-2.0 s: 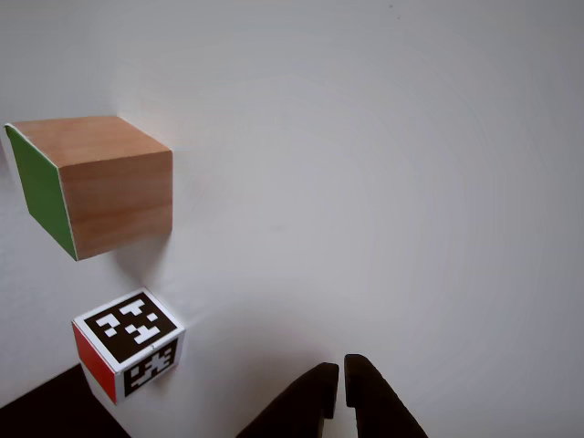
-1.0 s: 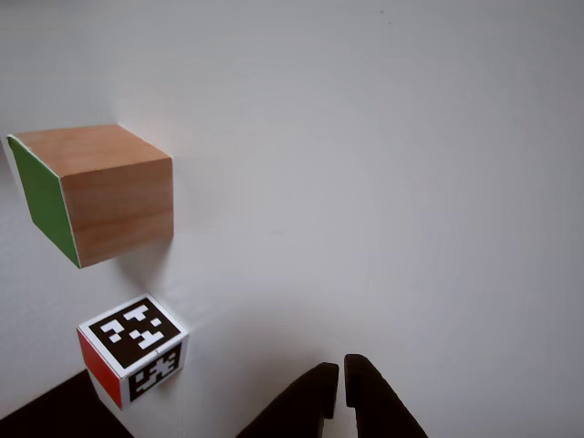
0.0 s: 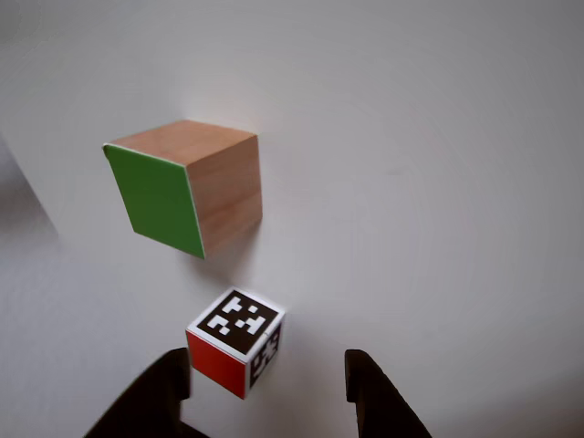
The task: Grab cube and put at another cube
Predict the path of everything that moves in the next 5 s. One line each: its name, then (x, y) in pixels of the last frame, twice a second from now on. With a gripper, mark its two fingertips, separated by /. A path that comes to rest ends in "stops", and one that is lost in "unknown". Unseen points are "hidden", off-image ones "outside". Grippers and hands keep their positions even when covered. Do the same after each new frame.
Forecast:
wooden block with green face: (188, 184) (257, 186) (267, 198) (262, 234) (268, 273) (258, 281) (261, 296) (266, 312) (252, 342) (248, 347) (255, 345)
black gripper: (182, 349)/(352, 350) (146, 354)/(352, 350) (107, 361)/(352, 350) (82, 367)/(352, 349) (70, 370)/(352, 350) (62, 373)/(352, 350) (59, 374)/(352, 350) (57, 374)/(352, 350) (70, 373)/(353, 349) (140, 361)/(354, 349) (152, 358)/(353, 349)

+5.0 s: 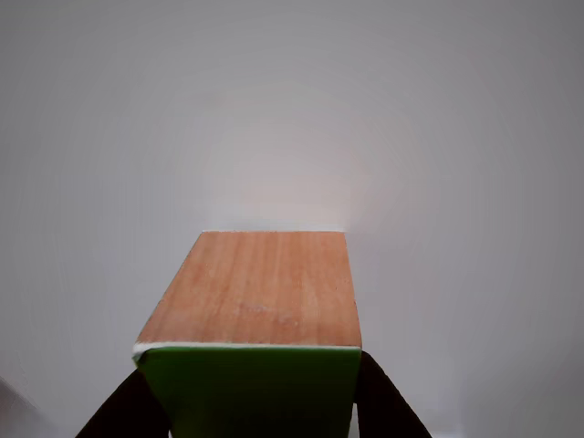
wooden block with green face: (255, 345) (255, 345) (255, 345) (255, 345) (254, 327) (219, 293) (224, 339) (157, 391) (111, 370) (33, 379) (33, 379)
black gripper: (152, 358)/(353, 349) (152, 358)/(353, 349) (152, 358)/(353, 349) (152, 358)/(353, 349) (144, 354)/(352, 349) (75, 369)/(352, 349) (155, 356)/(352, 350) (325, 362)/(351, 355) (330, 364)/(351, 355) stops

